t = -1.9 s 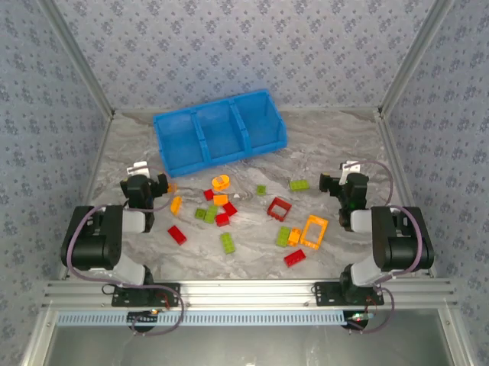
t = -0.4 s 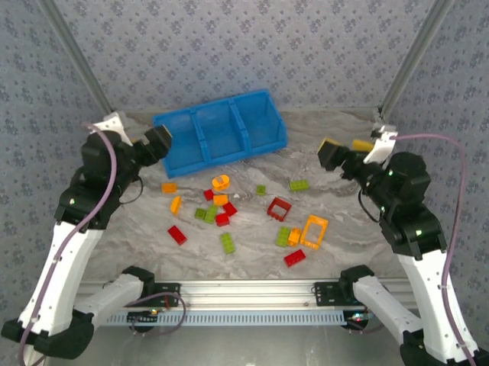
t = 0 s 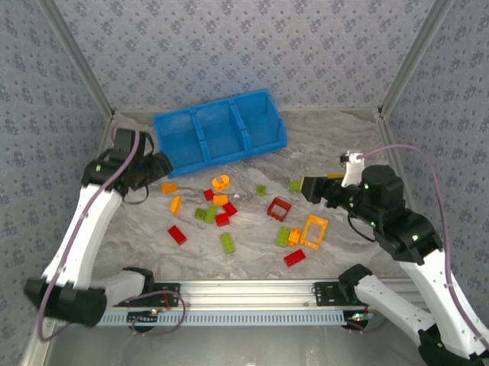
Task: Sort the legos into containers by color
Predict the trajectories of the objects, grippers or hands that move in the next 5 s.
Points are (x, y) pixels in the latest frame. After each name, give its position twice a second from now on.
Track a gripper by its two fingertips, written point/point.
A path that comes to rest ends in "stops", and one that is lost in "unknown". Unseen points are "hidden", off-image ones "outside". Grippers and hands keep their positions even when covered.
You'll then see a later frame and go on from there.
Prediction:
blue three-compartment bin: (221, 133) (221, 133) (221, 133) (234, 136) (242, 141) (248, 145) stops
orange window frame lego: (314, 232) (314, 232) (314, 232) (314, 232) (314, 232) (314, 232) (314, 232) (314, 232) (314, 232) (313, 232) (310, 207)
robot's left gripper: (146, 177)/(165, 167) (149, 156)/(164, 148) (160, 148)/(162, 147) (172, 143)/(173, 143) (188, 142)/(189, 142) (185, 146)/(186, 146) (176, 146)/(188, 146) (215, 152)/(232, 155) (250, 217)/(265, 225) (257, 221)/(272, 229) (258, 216)/(274, 224)
robot's right gripper: (303, 178)/(327, 176) (266, 176)/(289, 170) (261, 174)/(284, 168) (265, 173)/(289, 168) (271, 171)/(295, 167) (274, 170)/(299, 167) (284, 175)/(309, 175) (316, 205)/(336, 214) (319, 231)/(330, 237) (319, 232)/(324, 235) (322, 220)/(322, 221)

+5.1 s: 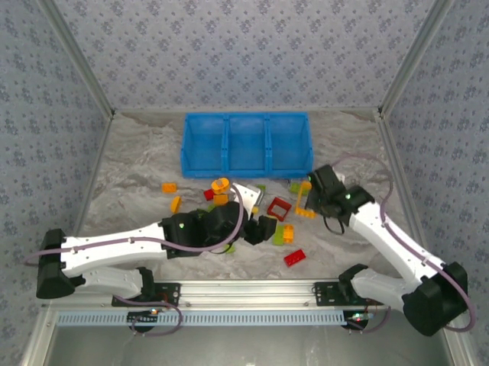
orange window frame lego: (309, 201) (299, 181) (288, 162) (280, 146) stops
long red lego brick: hidden hidden hidden (177, 235) (177, 235) (177, 235) (178, 235) (179, 235) (185, 209) (199, 137) (201, 143)
robot's left gripper: (257, 211)/(274, 218) (240, 158)/(258, 160) (255, 146)/(275, 148) (251, 153)/(272, 157) (234, 166)/(253, 167) (176, 215)/(192, 209) (166, 242)/(182, 232) (174, 237)/(184, 230) (180, 210)/(187, 207) (195, 136)/(202, 135) (198, 144)/(204, 144)
robot's right gripper: (318, 203)/(319, 203) (295, 137)/(296, 137) (291, 139)/(291, 139) (285, 141)/(293, 141) (297, 109)/(304, 110) (263, 181)/(271, 175) (246, 218)/(253, 209) (243, 218)/(251, 210) (242, 208)/(251, 201) (234, 166)/(246, 161) (240, 158)/(252, 155)

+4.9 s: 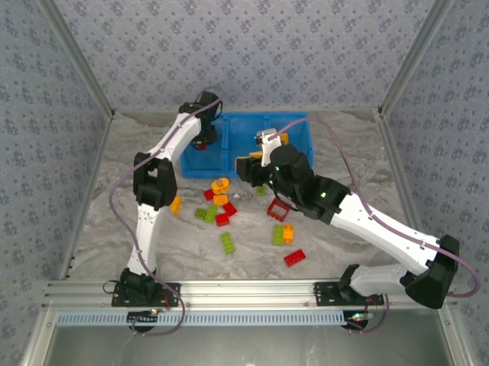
long green lego brick: hidden hidden hidden (299, 188) (299, 188) (299, 188) (300, 188) hidden hidden (247, 164) (247, 164)
robot's left gripper: (198, 141)/(204, 141) (197, 146)/(203, 146) (195, 146)/(206, 146) (198, 125)/(218, 124) (228, 182)/(248, 187) (235, 199)/(254, 206) (231, 198)/(251, 204) (208, 194)/(229, 196) (201, 189)/(223, 191) stops
robot's right gripper: (239, 159)/(251, 156) (246, 163)/(259, 160) (260, 166)/(273, 164) (288, 173)/(308, 177) (287, 184)/(310, 189) (288, 185)/(310, 191) (291, 187)/(306, 191) (248, 166)/(264, 166) (242, 158)/(257, 158) (238, 159)/(256, 158) (242, 143)/(255, 143)

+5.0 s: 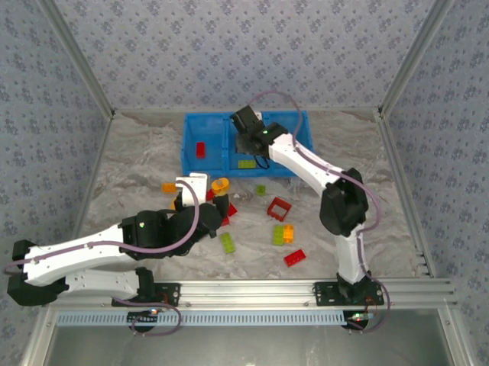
small red lego brick: (222, 220) (222, 220) (222, 220) hidden hidden hidden hidden (204, 158) (203, 161) stops
robot's left gripper: (200, 192)/(221, 194) (181, 193)/(201, 192) (196, 213)/(215, 209) (213, 223)/(231, 219) (216, 224)/(229, 221) (220, 215)/(232, 213) (196, 166)/(207, 163) (198, 158)/(208, 156) (198, 165)/(208, 163) (196, 164)/(209, 161) (213, 158)/(229, 157)
robot's right gripper: (242, 144)/(255, 143) (257, 158)/(268, 156) (252, 221)/(262, 212) (252, 231)/(264, 221) (253, 231)/(264, 220) (256, 223)/(268, 214) (242, 184)/(255, 178) (238, 169)/(251, 166) (237, 169)/(250, 166) (252, 182)/(267, 181) (294, 215)/(310, 220)

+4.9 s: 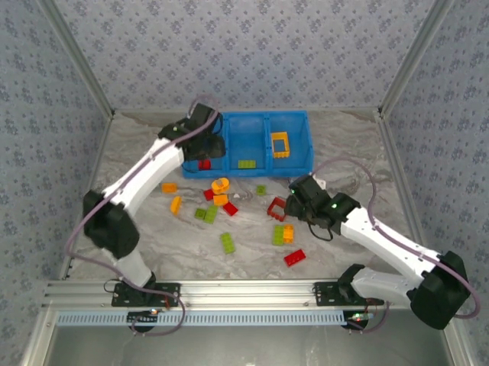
orange lego brick: (288, 233) (288, 233) (288, 233) (288, 233) (289, 235) (295, 230) (296, 162) stops
robot's left gripper: (203, 152)/(218, 150) (227, 201)/(243, 204) (224, 200)/(239, 203) (224, 200)/(240, 203) (228, 201)/(244, 204) (235, 203)/(249, 206) (242, 177)/(258, 180) (246, 176)/(260, 180) (243, 181)/(258, 184) (240, 181)/(254, 183) (266, 197)/(277, 198)
robot's right gripper: (291, 205)/(308, 210) (284, 218)/(300, 224) (283, 226)/(299, 230) (283, 224)/(298, 229) (284, 228)/(296, 232) (292, 223)/(300, 226) (294, 154)/(302, 156) (293, 156)/(300, 157) (287, 154)/(299, 156) (293, 122)/(305, 125) (303, 189)/(315, 189)

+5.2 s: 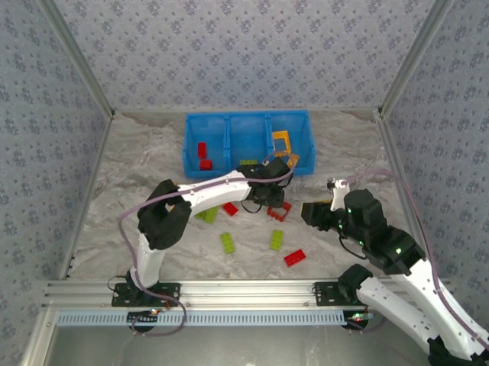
red window frame lego: (279, 209) (279, 209) (271, 198) (233, 156) (215, 144) (211, 145) (212, 147) stops
robot's left gripper: (267, 199)/(277, 201) (269, 202)/(275, 204) (271, 203)/(271, 203) (212, 147)/(212, 147) (203, 132)/(203, 132) (207, 136)/(207, 136) (209, 136)/(209, 136) (213, 138)/(213, 138) (213, 138)/(213, 138) (214, 137)/(216, 143) (185, 97)/(200, 103)
robot's right gripper: (302, 205)/(313, 203) (299, 206)/(310, 206) (299, 206)/(310, 205) (255, 199)/(264, 194) (237, 184)/(246, 178) (241, 176)/(250, 172) (243, 173)/(252, 170) (222, 177)/(233, 172) (203, 189)/(214, 179) (206, 186)/(217, 177) (231, 173)/(244, 167)

